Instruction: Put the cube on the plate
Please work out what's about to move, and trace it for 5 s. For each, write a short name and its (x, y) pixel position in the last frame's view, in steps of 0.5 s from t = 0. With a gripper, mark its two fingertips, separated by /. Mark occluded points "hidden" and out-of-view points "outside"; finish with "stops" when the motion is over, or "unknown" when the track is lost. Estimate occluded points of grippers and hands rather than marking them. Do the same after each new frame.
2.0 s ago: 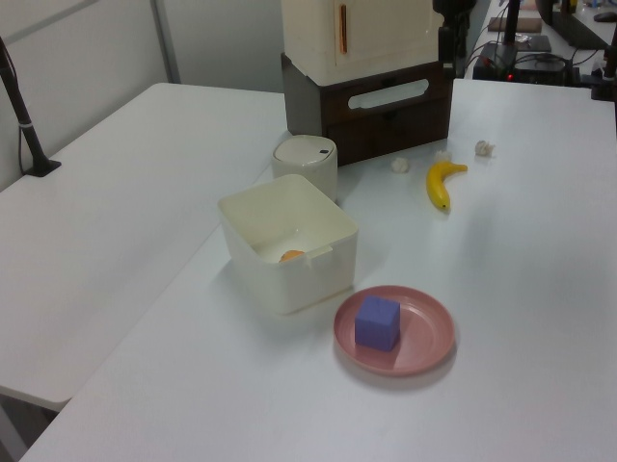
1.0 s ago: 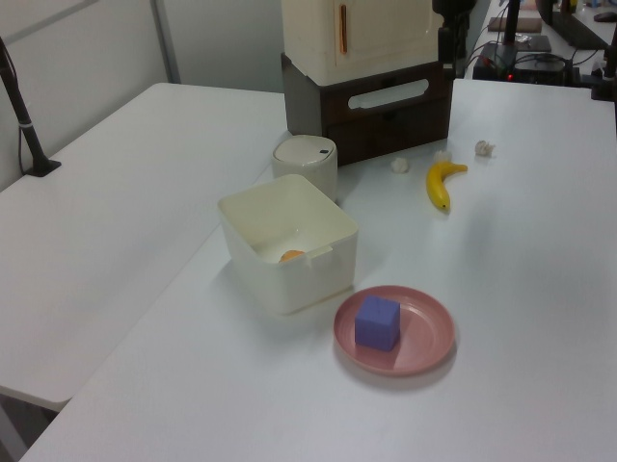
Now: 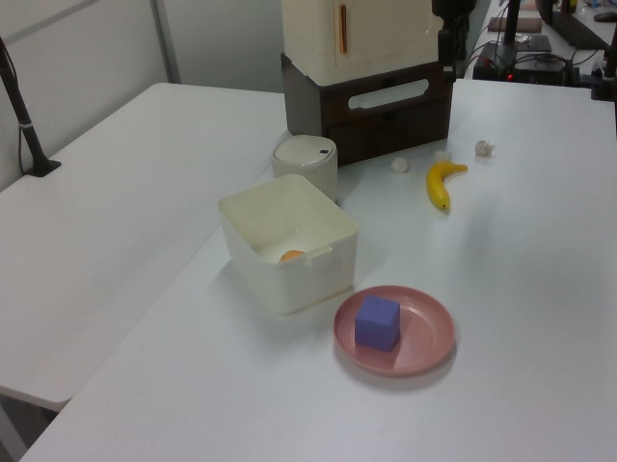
gripper: (460, 61)/(451, 82) (462, 66)/(453, 87) (462, 69)/(452, 90) (462, 69)/(452, 90) (461, 74)/(451, 95) (461, 79)/(450, 99) (460, 78)/(449, 98) (460, 75)/(448, 94) (456, 80)/(445, 98) (434, 117)/(430, 140) (408, 206)/(401, 234)

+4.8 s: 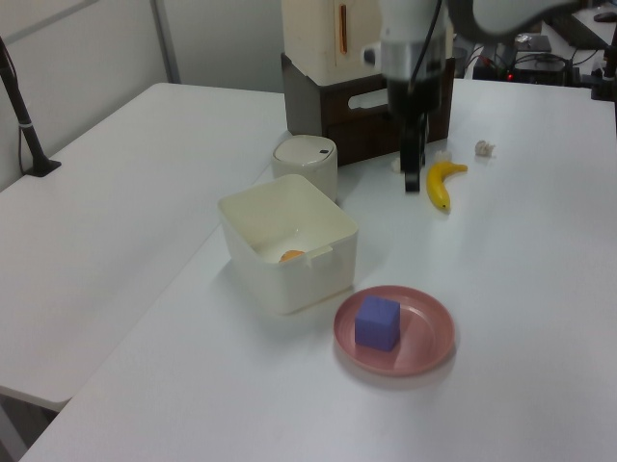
purple cube: (377, 323) (377, 323) (377, 323) (382, 310) (405, 250) (403, 235) (401, 225) stops
gripper: (418, 167)/(413, 192) (394, 274)/(386, 307) (388, 299)/(378, 335) (382, 306)/(376, 327) (410, 237)/(408, 255) (416, 205)/(414, 220) (405, 211)/(401, 227) (401, 167)/(393, 193) (414, 135)/(405, 160) (445, 94)/(437, 117) (425, 140)/(417, 164)

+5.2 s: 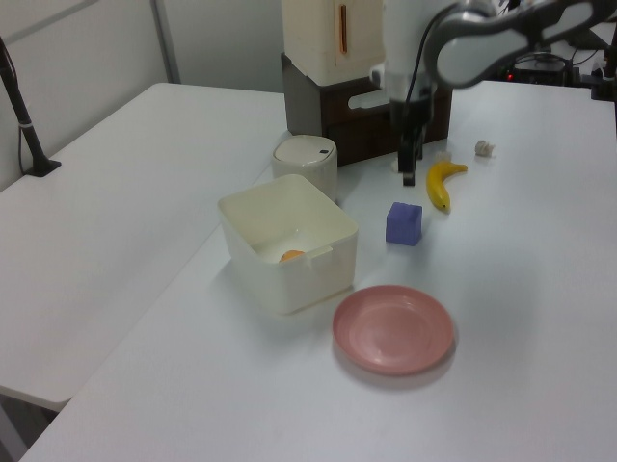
purple cube: (404, 223) (404, 224) (404, 226) (408, 213) (407, 256) (403, 315) (395, 324) stops
gripper: (417, 161)/(410, 186) (402, 207)/(396, 233) (400, 218)/(397, 233) (404, 204)/(402, 219) (402, 245)/(400, 263) (398, 302)/(395, 324) (391, 306)/(384, 337) (395, 248)/(383, 284) (424, 152)/(408, 180) (440, 99)/(424, 121) (446, 91)/(429, 107)

